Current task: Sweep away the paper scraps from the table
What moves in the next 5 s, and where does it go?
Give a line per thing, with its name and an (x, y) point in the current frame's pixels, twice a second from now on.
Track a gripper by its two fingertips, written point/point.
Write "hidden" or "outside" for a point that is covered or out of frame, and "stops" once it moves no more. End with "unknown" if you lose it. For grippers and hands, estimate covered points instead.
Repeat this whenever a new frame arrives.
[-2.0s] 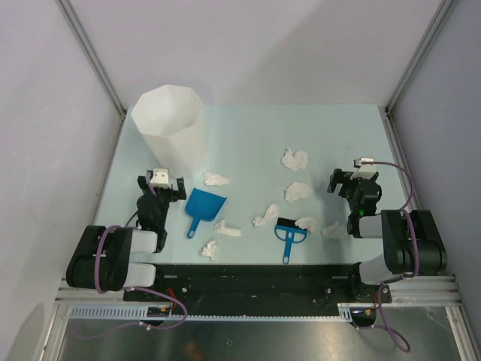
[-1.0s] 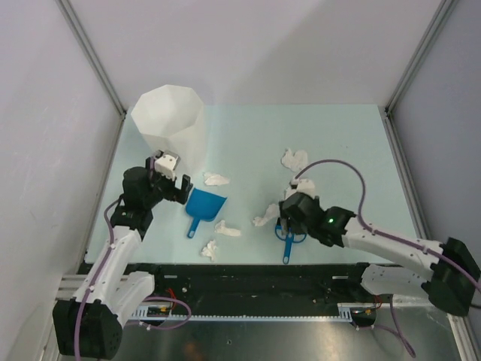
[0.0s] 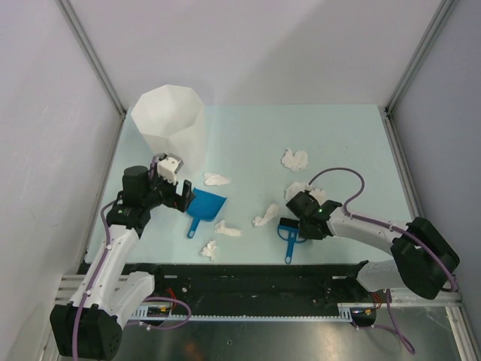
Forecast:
blue hand brush: (291, 236) (286, 241) (277, 217) (257, 197) (250, 192) (242, 180) (232, 146) (231, 147) (233, 151) (239, 165) (256, 203)
wadded paper scrap: hidden hidden hidden (265, 179) hidden (265, 196) stops
robot's left gripper: (173, 183)/(194, 194) (174, 183)/(194, 195) (198, 173)/(215, 191) (239, 185)/(250, 203) (248, 195)/(248, 195) (237, 183)/(237, 183) (226, 146)/(226, 146) (226, 150)/(226, 150) (228, 151)/(228, 151) (223, 152)/(237, 170) (225, 163)/(235, 193)
robot's right gripper: (305, 235)/(311, 236) (302, 234)/(302, 234) (292, 207)/(292, 207) (263, 184)/(263, 184) (265, 182)/(269, 179) (296, 170)/(319, 169) (266, 163)/(274, 150) (254, 162)/(256, 147) (251, 159)/(250, 153) (262, 162)/(262, 161) (275, 207)/(275, 206)

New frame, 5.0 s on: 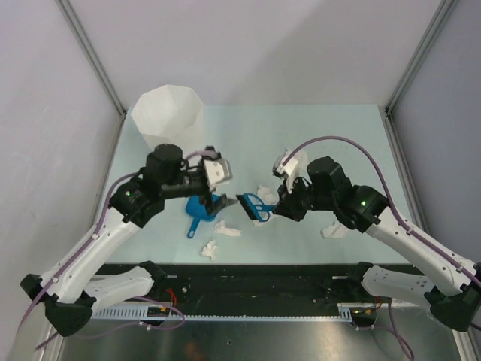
blue hand brush: (257, 207) (245, 222) (245, 219) (247, 203) (249, 206) (252, 203) (261, 200) (270, 203) (259, 220) (225, 257) (227, 222)
blue dustpan: (203, 209) (203, 209) (203, 209) (203, 209) (203, 209) (203, 209) (204, 210) (207, 211) (213, 212) (198, 196) (187, 196)
small crumpled paper scrap: (210, 250) (210, 250) (210, 250) (210, 250) (210, 250) (210, 250) (210, 250) (210, 250) (210, 250) (211, 245) (220, 215)
rolled paper scrap: (228, 230) (228, 230) (228, 230) (228, 230) (228, 230) (228, 230) (228, 230) (228, 230) (229, 232) (232, 231) (245, 229)
robot's left gripper: (229, 169)/(237, 199) (246, 197)/(247, 217) (244, 210)/(244, 210) (243, 194)/(243, 194) (245, 198)/(245, 198) (244, 195)/(244, 195) (197, 173)/(217, 192) (189, 214)/(201, 230) (194, 229)/(195, 230) (174, 213)/(174, 213) (162, 215)/(162, 215)
robot's right gripper: (274, 209)/(274, 208) (261, 219)/(261, 218) (264, 221)/(271, 196) (270, 184)/(277, 167) (257, 184)/(259, 177) (257, 181)/(258, 181) (271, 176)/(272, 175) (273, 185)/(273, 185) (256, 206)/(257, 205) (213, 253)/(213, 252) (220, 204)/(221, 203)

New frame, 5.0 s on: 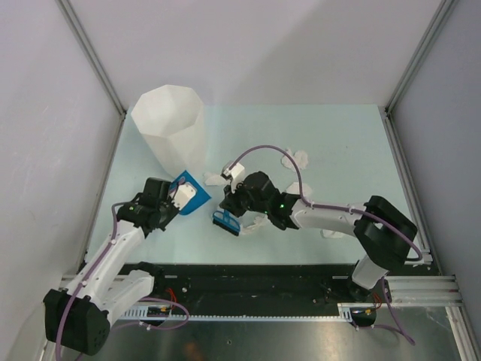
blue hand brush: (228, 219) (241, 183) (209, 212) (214, 189) (311, 134) (318, 160) (300, 176) (286, 186) (281, 189) (264, 208) (251, 221)
blue dustpan: (186, 196) (186, 218) (189, 231) (198, 212) (200, 146) (173, 84) (146, 65) (145, 84) (149, 86) (154, 88) (177, 134)
small crumpled paper scrap: (221, 213) (219, 214) (199, 226) (197, 218) (201, 166) hidden hidden (149, 90) hidden hidden hidden
robot's left gripper: (162, 217)/(162, 217) (160, 232)/(160, 232) (162, 243)/(162, 243) (173, 229)/(173, 229) (183, 170)/(183, 170) (163, 116)/(163, 116) (130, 97)/(130, 97) (125, 106)/(125, 106) (126, 105)/(126, 105) (111, 95)/(111, 95) (163, 165)/(163, 165)
robot's right gripper: (221, 204)/(222, 204) (241, 167)/(242, 166) (206, 196)/(207, 196) (214, 173)/(214, 173) (335, 120)/(336, 120) (331, 148)/(332, 148) (302, 160)/(303, 159) (292, 166)/(293, 166) (284, 170)/(285, 170) (258, 207)/(259, 206) (250, 199)/(251, 199)

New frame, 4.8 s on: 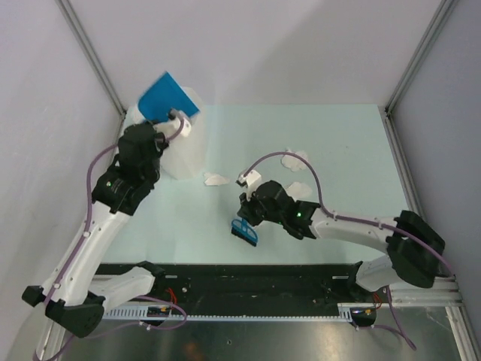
blue hand brush: (244, 229) (266, 205) (285, 200) (254, 213) (258, 206) (272, 239) (253, 233) (255, 206) (267, 232) (271, 251) (269, 248)
blue dustpan: (165, 104) (204, 198) (214, 229) (220, 228) (217, 226) (206, 237) (211, 236) (219, 236) (215, 240) stops
rolled paper scrap: hidden (259, 215) (260, 214) (251, 231) (248, 235) (246, 234) (243, 238) (249, 242) stops
long twisted paper scrap: hidden (280, 206) (274, 205) hidden (250, 220) (256, 217) hidden (262, 221) stops
wadded paper scrap: hidden (265, 196) (265, 195) hidden (261, 218) (261, 201) (261, 197) stops
robot's left gripper: (138, 129)/(138, 129) (182, 218)/(182, 218) (188, 236)/(188, 236) (195, 236)/(195, 236) (192, 227)/(192, 227) (174, 242)/(174, 242) (183, 239)/(183, 239) (193, 242)/(193, 242) (190, 235)/(190, 235) (191, 233)/(191, 247) (186, 231)/(186, 248)
robot's right gripper: (240, 211)/(241, 211) (260, 188)/(261, 188) (282, 183)/(283, 182) (244, 200)/(245, 199) (262, 183)/(263, 183) (270, 220)/(271, 220) (254, 214)/(255, 214) (254, 188)/(255, 188) (275, 210)/(276, 209) (266, 235)/(267, 235) (265, 233)/(265, 232)

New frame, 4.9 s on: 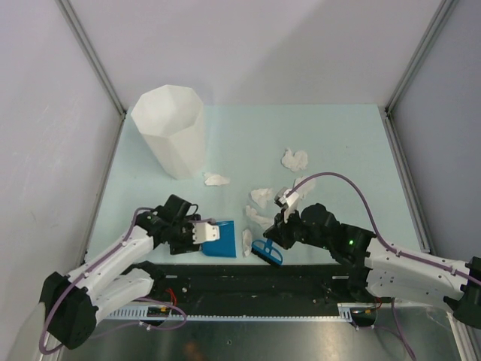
blue hand brush: (268, 249) (276, 243) (281, 246) (249, 233) (243, 222) (264, 233) (254, 233) (238, 209) (295, 182) (308, 185) (301, 192)
blue dustpan: (213, 239) (215, 239) (216, 238) (216, 242) (218, 240) (203, 236) (204, 237) (215, 240) (234, 203) (216, 125) (165, 62)
rolled paper scrap: (247, 242) (247, 242) (248, 242) hidden (242, 241) (238, 237) (236, 239) (229, 247) (245, 208) (220, 136) hidden
robot's left gripper: (185, 230)/(186, 248) (189, 238)/(189, 238) (191, 239)/(191, 239) (190, 242)/(190, 242) (191, 239)/(191, 239) (175, 234)/(175, 234) (176, 235)/(176, 235) (186, 242)/(186, 242) (208, 222)/(208, 222) (207, 153)/(207, 153) (138, 95)/(138, 95)
robot's right gripper: (265, 233)/(265, 232) (275, 225)/(276, 225) (283, 225)/(284, 225) (250, 215)/(251, 214) (250, 202)/(251, 202) (267, 214)/(268, 214) (253, 218)/(254, 218) (246, 192)/(247, 192) (317, 162)/(318, 163) (320, 172)/(321, 173) (308, 176)/(309, 176)

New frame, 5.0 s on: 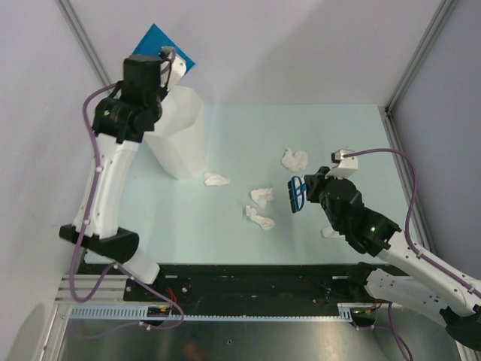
blue hand brush: (300, 193) (294, 192) (279, 190) (233, 184) (222, 177) (236, 182) (255, 168) (236, 182) (227, 183) (239, 157) (274, 122)
blue dustpan: (159, 58) (143, 76) (146, 90) (120, 66) (147, 119) (184, 196) (199, 218) (206, 212) (213, 209) (227, 192) (227, 165)
tapered paper scrap: (216, 179) (216, 179) (216, 179) (216, 179) (220, 180) (236, 189) (240, 195) (230, 200) (225, 206) (233, 188) (229, 156)
robot's left gripper: (134, 94)/(134, 94) (117, 95)/(117, 95) (122, 106)/(122, 106) (96, 81)/(96, 81) (115, 154)/(115, 154) (160, 215)/(160, 215) (172, 230)/(172, 230) (181, 221)/(181, 221) (186, 222)/(186, 222) (206, 213)/(206, 213) (201, 180)/(201, 180)
robot's right gripper: (308, 176)/(309, 176) (302, 175)/(304, 175) (290, 174)/(291, 173) (241, 167)/(242, 167) (228, 156)/(229, 157) (249, 166)/(250, 166) (257, 150)/(258, 150) (235, 165)/(236, 164) (226, 164)/(227, 164) (243, 138)/(244, 138) (289, 104)/(290, 104)

